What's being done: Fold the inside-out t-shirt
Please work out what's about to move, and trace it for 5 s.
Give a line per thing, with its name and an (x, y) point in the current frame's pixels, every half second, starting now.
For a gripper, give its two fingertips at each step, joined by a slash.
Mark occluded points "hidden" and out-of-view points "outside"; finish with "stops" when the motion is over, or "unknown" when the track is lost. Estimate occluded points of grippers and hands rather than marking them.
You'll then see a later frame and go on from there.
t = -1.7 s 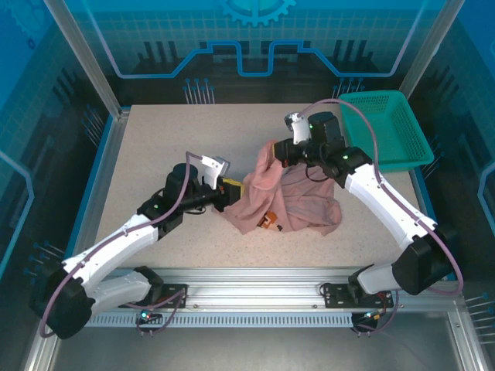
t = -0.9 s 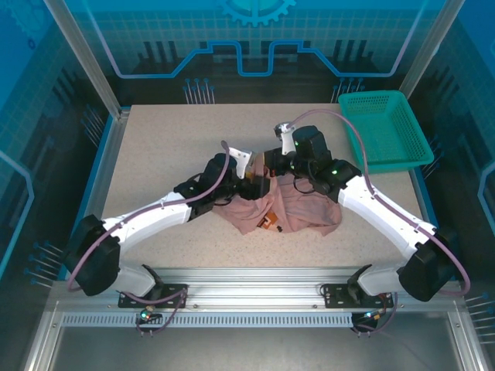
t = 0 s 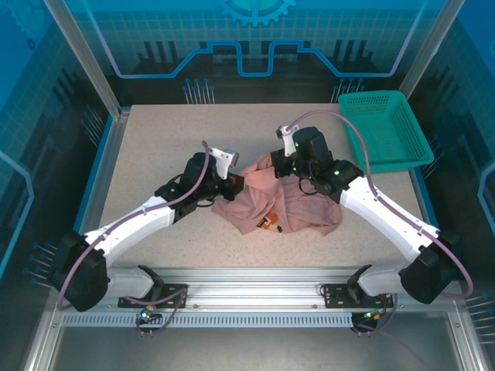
pink t-shirt: (281, 196) (285, 197) (288, 197) (288, 199) (288, 204) (286, 207) (285, 207) (284, 199) (277, 168) (278, 175) (276, 191)
robot's left gripper: (245, 180)/(245, 181) (255, 197)/(256, 197) (257, 203)/(257, 203) (259, 208)/(259, 208) (265, 239)/(265, 239) (255, 237)/(263, 249) (213, 202)/(230, 199) (232, 195)/(232, 195) (218, 128)/(219, 128) (210, 198)/(218, 199) (220, 184)/(237, 183)
robot's right gripper: (274, 154)/(274, 154) (283, 155)/(287, 153) (286, 156)/(291, 155) (281, 164)/(286, 163) (292, 210)/(297, 210) (298, 211)/(312, 210) (292, 169)/(310, 168) (294, 172)/(294, 172) (322, 101)/(322, 101) (324, 199)/(335, 199) (299, 188)/(313, 187)

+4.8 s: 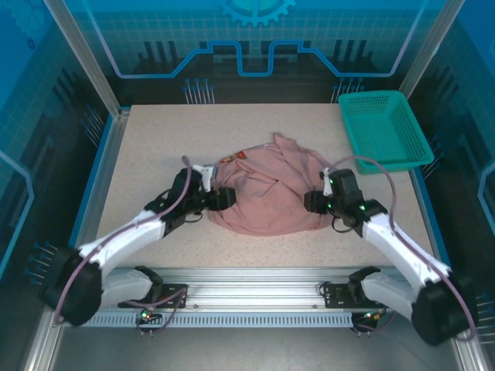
pink t-shirt: (275, 191) (277, 191) (277, 191) (280, 193) (283, 195) (284, 195) (282, 196) (281, 196) (276, 200) (275, 207) (276, 209)
robot's left gripper: (220, 194)/(235, 194) (216, 188)/(231, 186) (228, 184)/(228, 184) (208, 205)/(215, 205) (237, 187)/(253, 196) (247, 191)/(259, 202) (254, 182)/(254, 182) (250, 179)/(251, 179) (235, 171)/(235, 171) (218, 178)/(232, 181) (245, 202)/(255, 208)
robot's right gripper: (308, 198)/(321, 198) (280, 179)/(296, 175) (290, 170)/(291, 170) (305, 169)/(305, 169) (300, 175)/(300, 175) (302, 170)/(302, 170) (307, 171)/(310, 171) (273, 205)/(289, 193) (266, 191)/(266, 191) (264, 193)/(264, 193) (267, 188)/(267, 188)

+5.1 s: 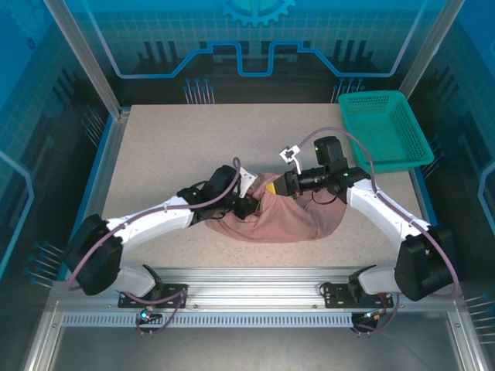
robot's left gripper: (253, 201)/(256, 204) (254, 187)/(254, 187) (254, 187)/(254, 187) (245, 186)/(246, 186) (224, 180)/(237, 187) (242, 188)/(253, 195) (246, 191)/(253, 195) (237, 189)/(247, 194) (249, 198)/(257, 207) (274, 194)/(280, 200) (261, 199)/(261, 200)
robot's right gripper: (268, 187)/(268, 187) (284, 186)/(292, 183) (268, 199)/(276, 191) (260, 192)/(261, 191) (256, 179)/(256, 179) (264, 168)/(264, 168) (273, 156)/(273, 156) (281, 154)/(281, 154) (282, 156)/(282, 156) (282, 156)/(282, 156) (285, 160)/(286, 160)

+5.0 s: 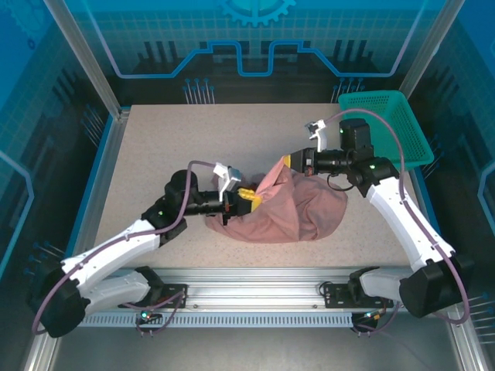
robot's left gripper: (261, 200)/(261, 200) (246, 185)/(253, 192) (241, 185)/(259, 200) (246, 180)/(262, 195) (241, 174)/(259, 190) (248, 181)/(264, 195) (249, 179)/(256, 185) (251, 180)/(256, 184) (253, 184)/(254, 184) (250, 182)/(251, 183) (249, 181)/(249, 181)
robot's right gripper: (286, 160)/(286, 160) (281, 161)/(281, 161) (271, 160)/(271, 160) (270, 158)/(270, 158) (272, 163)/(272, 163) (272, 163)/(272, 163) (273, 164)/(273, 164) (273, 164)/(273, 164) (277, 165)/(278, 165) (275, 174)/(282, 172) (277, 194)/(285, 192)

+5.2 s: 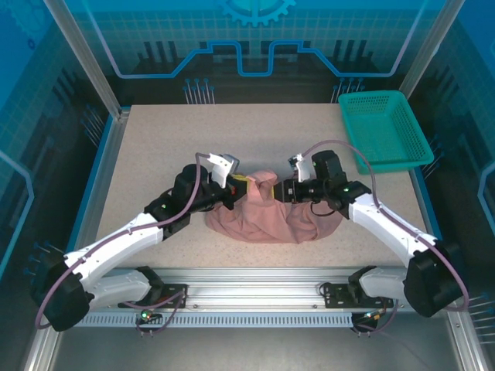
robot's left gripper: (249, 181)/(249, 181) (249, 181)/(249, 181) (248, 181)/(248, 181) (246, 181)/(246, 182) (245, 181)/(245, 181) (238, 183)/(238, 183) (235, 196)/(238, 197) (250, 204)/(262, 213) (265, 212)/(275, 215) (266, 211)/(277, 210) (274, 203)/(276, 203)
robot's right gripper: (272, 192)/(279, 191) (264, 189)/(271, 191) (258, 187)/(265, 189) (261, 180)/(263, 181) (259, 191)/(262, 192) (278, 182)/(278, 182) (293, 194)/(293, 194) (294, 198)/(295, 198) (298, 193)/(298, 193) stops

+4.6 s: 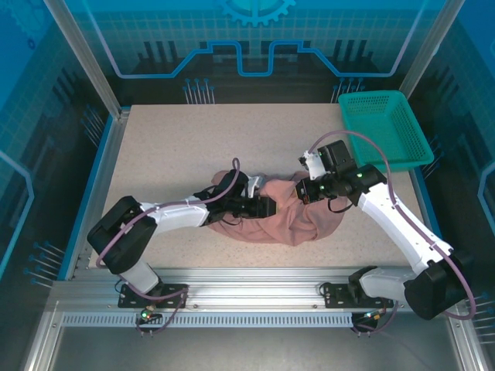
robot's left gripper: (267, 211)/(277, 210) (274, 200)/(274, 200) (256, 191)/(256, 191) (254, 194)/(257, 194) (252, 201)/(269, 210) (258, 194)/(277, 211) (263, 180)/(281, 197) (264, 183)/(274, 193) (266, 191)/(267, 192) (237, 177)/(238, 177) (237, 182)/(238, 183)
robot's right gripper: (298, 192)/(298, 192) (299, 192)/(299, 192) (304, 189)/(304, 189) (296, 191)/(296, 191) (293, 190)/(293, 190) (291, 188)/(291, 188) (292, 183)/(292, 183) (292, 181)/(292, 181) (291, 181)/(291, 181) (281, 174)/(289, 173) (263, 192)/(275, 187)

